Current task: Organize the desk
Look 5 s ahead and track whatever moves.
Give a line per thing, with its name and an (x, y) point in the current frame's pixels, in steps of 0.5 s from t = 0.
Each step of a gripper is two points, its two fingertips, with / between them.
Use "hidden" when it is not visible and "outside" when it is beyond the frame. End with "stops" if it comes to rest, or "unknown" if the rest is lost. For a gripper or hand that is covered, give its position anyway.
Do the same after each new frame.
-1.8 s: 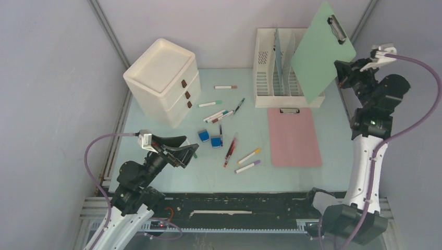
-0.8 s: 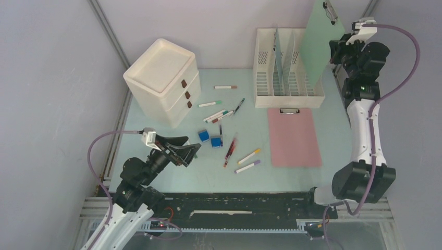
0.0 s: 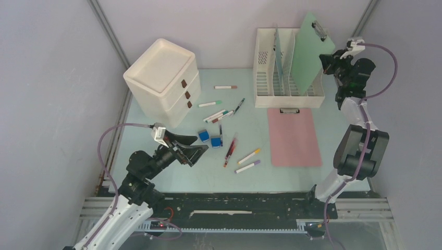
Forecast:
green clipboard: (311, 53) (305, 63) (293, 64) stops
robot's left gripper: (198, 137)/(208, 145) (207, 141)/(216, 149) (219, 146)/(230, 153) (230, 143)/(241, 149) (243, 148)/(254, 151) (256, 149)/(269, 147) (259, 151)/(274, 148) (265, 156)/(278, 152) (267, 157)/(281, 153) (268, 159)/(282, 154) (269, 159)/(284, 155)
robot's right gripper: (321, 54)/(321, 54) (315, 63)/(318, 63) (319, 84)/(330, 83) (304, 118)/(312, 113) (290, 134)/(298, 126) (288, 139)/(298, 131) (289, 139)/(299, 131) (288, 139)/(299, 131) (304, 133)/(314, 133) (312, 136)/(322, 139) (311, 141)/(321, 143)

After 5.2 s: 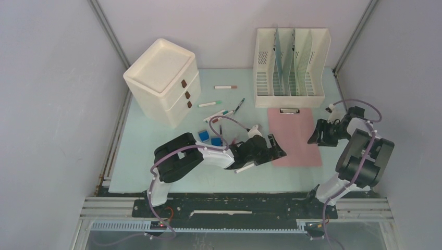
pink clipboard: (294, 137) (294, 137) (294, 137) (294, 137) (294, 137) (294, 137) (294, 137) (293, 136) (292, 134) (292, 133) (283, 130)
robot's left gripper: (271, 159)/(285, 154) (271, 160)/(287, 154) (267, 159)/(283, 154) (270, 160)/(286, 155) (272, 161)/(287, 155) (269, 159)/(285, 154) (270, 159)/(285, 153) (271, 158)/(284, 152) (274, 152)/(283, 146) (281, 146)/(283, 145) (271, 147)/(271, 147)
robot's right gripper: (309, 142)/(318, 144) (302, 144)/(310, 145) (304, 144)/(311, 145) (312, 141)/(320, 143) (312, 139)/(320, 140) (312, 138)/(320, 139) (310, 141)/(317, 142) (309, 141)/(315, 141) (309, 141)/(315, 141) (307, 142)/(313, 143) (313, 137)/(321, 136)

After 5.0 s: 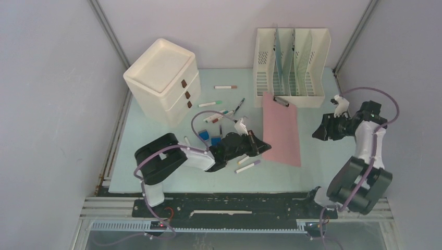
pink clipboard: (281, 129) (272, 119) (257, 142) (251, 140) (249, 131) (250, 127) (250, 125) (256, 119) (292, 87) (328, 56) (356, 32)
robot's left gripper: (271, 146)/(271, 146) (251, 132)/(251, 132) (234, 138)/(234, 138) (223, 131)/(223, 131) (213, 125)/(213, 125) (212, 124)/(212, 124) (211, 122)/(211, 122) (211, 120)/(209, 122) (186, 123)/(192, 126) (180, 133)/(192, 136) (180, 133)/(192, 137)
robot's right gripper: (312, 135)/(321, 134) (292, 130)/(300, 122) (289, 131)/(296, 125) (282, 136)/(288, 129) (288, 132)/(293, 125) (284, 136)/(284, 130) (284, 133)/(284, 130) (284, 129)/(284, 129) (328, 108)/(328, 108) (368, 85)/(368, 85) (376, 44)/(376, 44)

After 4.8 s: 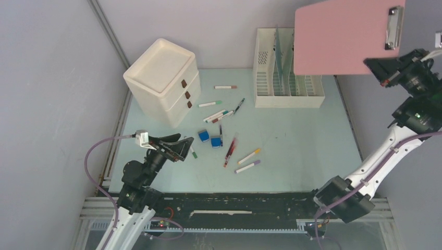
pink clipboard: (348, 38) (364, 26) (344, 48) (335, 48) (328, 52) (323, 58) (321, 63) (323, 62) stops
robot's left gripper: (180, 133)/(192, 137) (180, 134)/(192, 137) (180, 134)/(192, 137) (181, 134)/(193, 138) (183, 135)/(195, 138) (185, 135)/(196, 139) (186, 135)/(197, 139) (187, 136)/(198, 140) (192, 137)/(202, 141) (195, 138)/(204, 142) (192, 132)/(204, 133)
robot's right gripper: (368, 59)/(368, 59) (385, 46)/(385, 46) (361, 61)/(361, 61) (351, 54)/(351, 54) (340, 58)/(340, 58) (337, 64)/(337, 64) (331, 66)/(337, 65) (322, 74)/(336, 70) (300, 105)/(310, 99) (291, 119)/(298, 112) (287, 123)/(294, 115)

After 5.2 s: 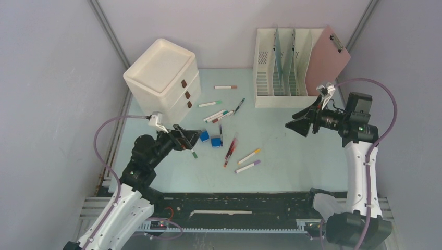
robot's left gripper: (187, 131)/(201, 131) (173, 117)/(190, 113) (170, 102)/(189, 93) (173, 93)/(191, 83) (182, 84)/(194, 79) (183, 85)/(194, 80) (180, 87)/(190, 83) (180, 85)/(186, 82) (179, 86)/(179, 86) (181, 90)/(181, 90) (179, 82)/(192, 77)

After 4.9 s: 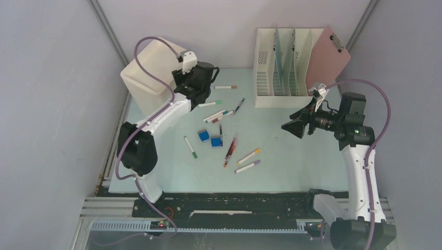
robot's left gripper: (178, 82)/(191, 77) (179, 83)/(188, 78) (179, 83)/(187, 79) (180, 81)/(180, 81) (183, 81)/(183, 81) (183, 92)/(183, 92) (186, 100)/(186, 100) (188, 106)/(188, 106) (192, 114)/(204, 115) (195, 127)/(209, 131) (195, 141)/(207, 140)

